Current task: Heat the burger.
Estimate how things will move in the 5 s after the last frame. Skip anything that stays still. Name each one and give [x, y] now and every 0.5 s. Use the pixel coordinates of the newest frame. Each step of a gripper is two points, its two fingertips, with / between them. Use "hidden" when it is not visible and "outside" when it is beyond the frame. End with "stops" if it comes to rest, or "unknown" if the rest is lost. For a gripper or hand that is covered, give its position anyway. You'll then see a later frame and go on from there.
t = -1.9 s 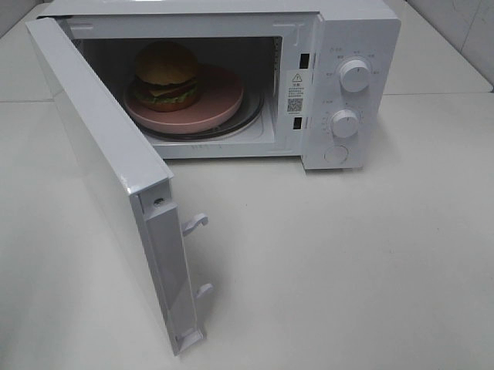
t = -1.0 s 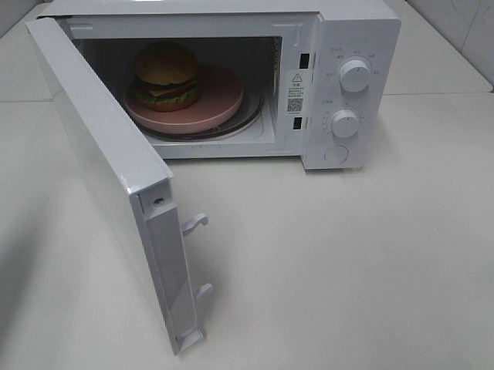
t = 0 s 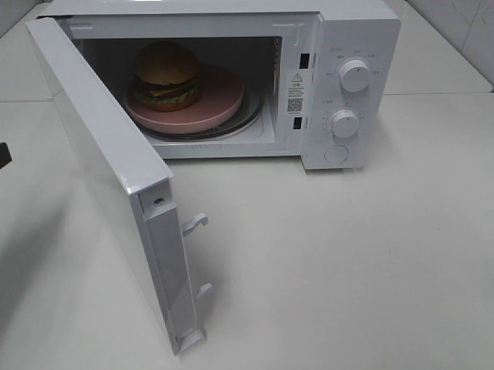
white microwave door: [111, 174] [111, 174] [113, 173] [131, 163] [155, 148] [169, 132] [180, 116] [182, 106] [182, 99] stops
left gripper: outside [38, 121]/[41, 132] [63, 125]/[66, 136] [76, 131]/[79, 141] [91, 129]/[94, 140] [112, 123]/[115, 133] [126, 113]/[130, 123] [146, 100]/[150, 109] [167, 98]/[171, 107] [190, 98]/[195, 105] [204, 90]/[209, 97]

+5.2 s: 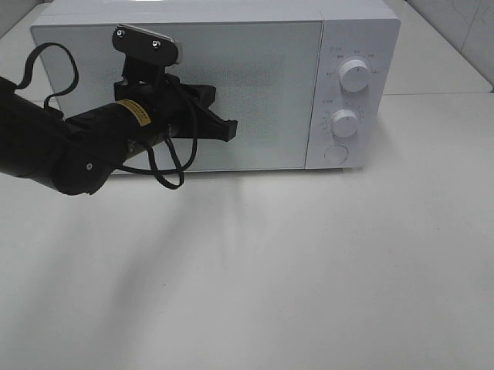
left gripper: [210, 89]/[215, 96] [238, 63]/[243, 69] [257, 53]/[264, 59] [260, 88]/[268, 94] [233, 137]/[246, 144] [169, 135]/[182, 141] outside outside outside outside outside

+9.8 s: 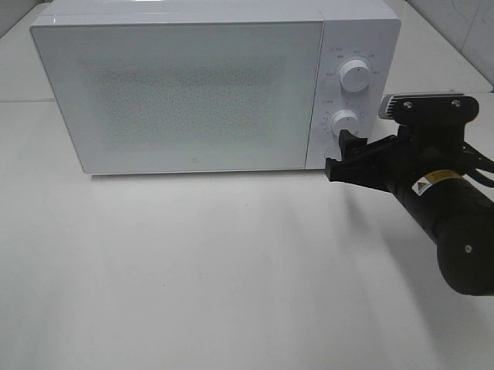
right gripper: [344, 135]/[400, 134] [325, 117]/[377, 116] [322, 116]/[373, 115] [320, 119]/[370, 119] [320, 121]/[368, 121] [325, 123]/[363, 123] [331, 121]/[357, 124] [336, 114]/[353, 131] [343, 111]/[344, 134] [350, 111]/[334, 135] [350, 110]/[331, 136]

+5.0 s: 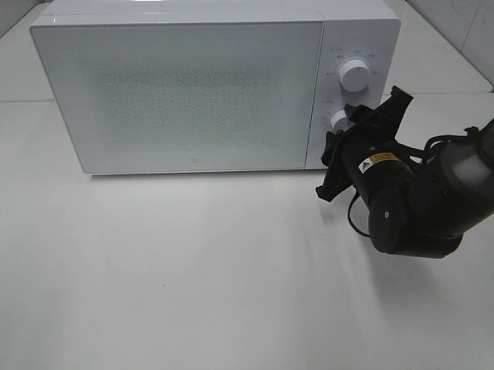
right gripper: [350, 110]/[331, 136] [349, 107]/[323, 147] [354, 108]/[326, 154] [379, 93]/[358, 145] [421, 50]/[421, 110] [352, 107]/[357, 124] [411, 170]/[416, 178] outside outside outside outside

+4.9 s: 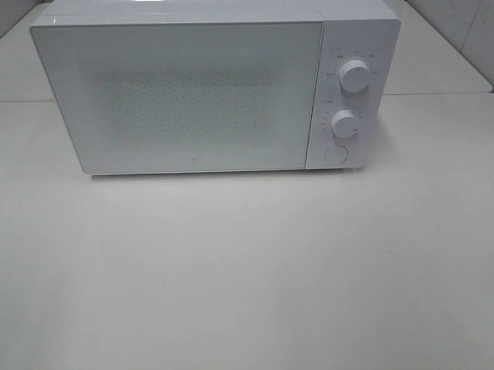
right gripper: outside outside outside outside [488, 125]/[486, 132] [451, 109]/[447, 116] [406, 171]/[404, 179] [368, 157]/[366, 164] [353, 151]/[351, 158] [340, 151]/[339, 158] [333, 149]/[332, 156]

